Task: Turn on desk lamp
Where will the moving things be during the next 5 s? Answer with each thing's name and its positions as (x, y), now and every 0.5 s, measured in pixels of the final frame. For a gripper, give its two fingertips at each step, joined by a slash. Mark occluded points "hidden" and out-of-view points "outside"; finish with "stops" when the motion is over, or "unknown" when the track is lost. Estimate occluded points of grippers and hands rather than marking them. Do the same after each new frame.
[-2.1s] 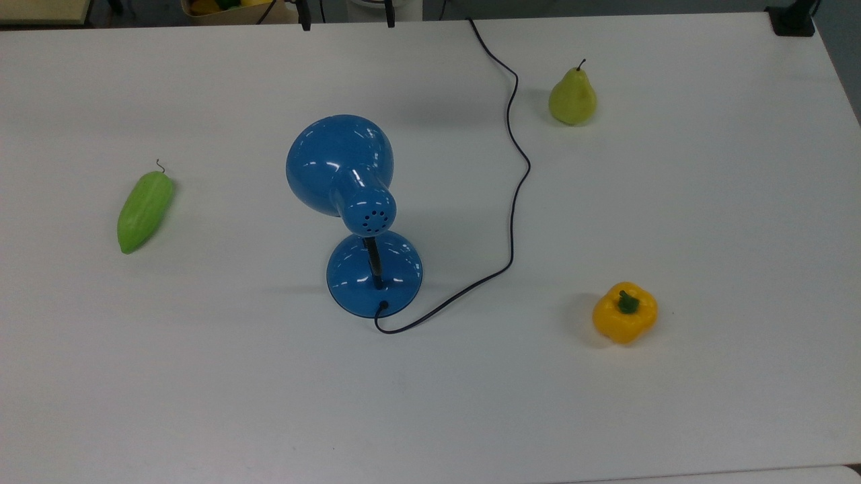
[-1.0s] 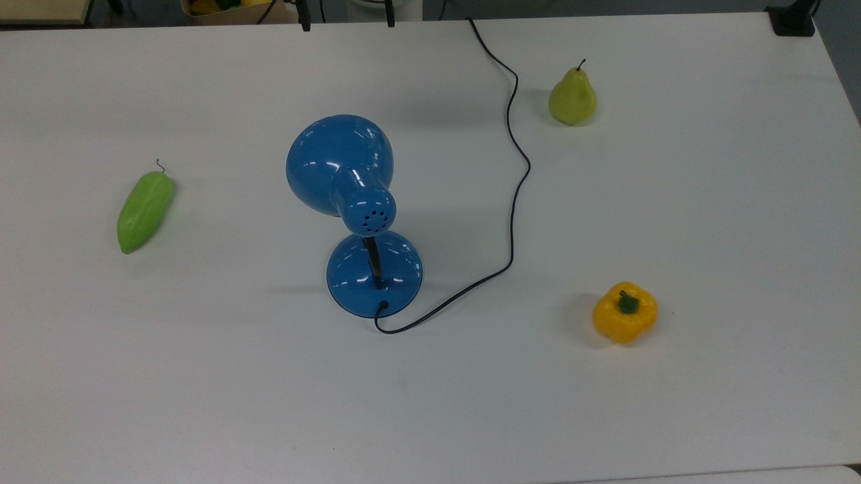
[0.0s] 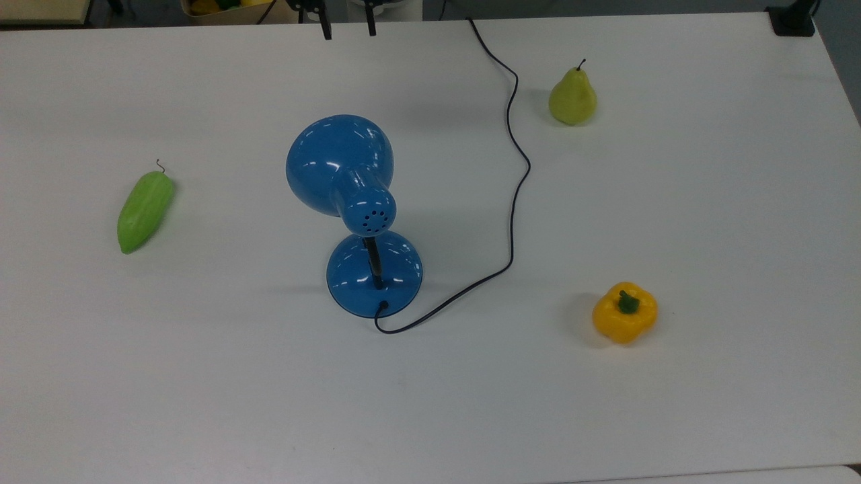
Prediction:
black robot gripper: (328, 38)/(373, 34) (341, 39)/(354, 39) (342, 40)/(349, 40) (346, 64)/(352, 63) (344, 119)/(351, 119) (343, 161)/(350, 160) (347, 205)/(354, 204) (354, 234)/(360, 233) (361, 242)/(368, 240) stops

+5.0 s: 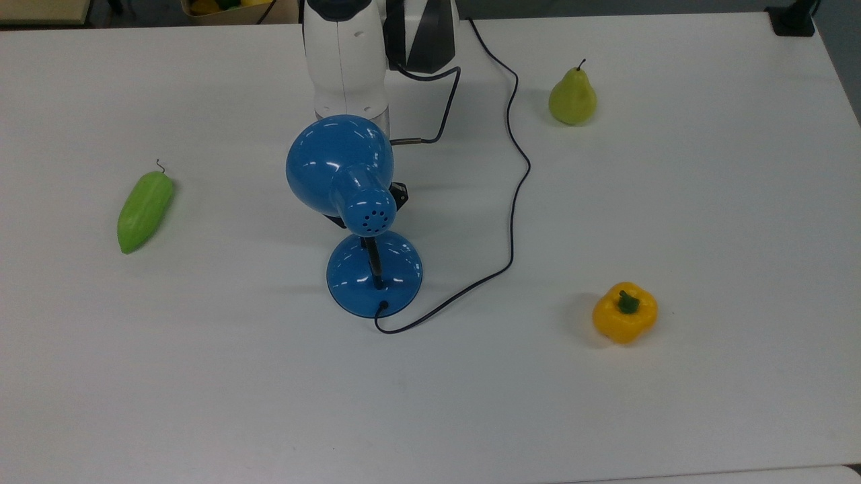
black robot gripper: (365, 247)/(371, 246) (366, 249)/(373, 248) (369, 250)/(375, 249) (369, 250)/(376, 248) (367, 236)/(379, 234) (357, 198)/(385, 195) (345, 131)/(392, 127) (339, 70)/(394, 69) outside outside (287, 4)/(371, 1)

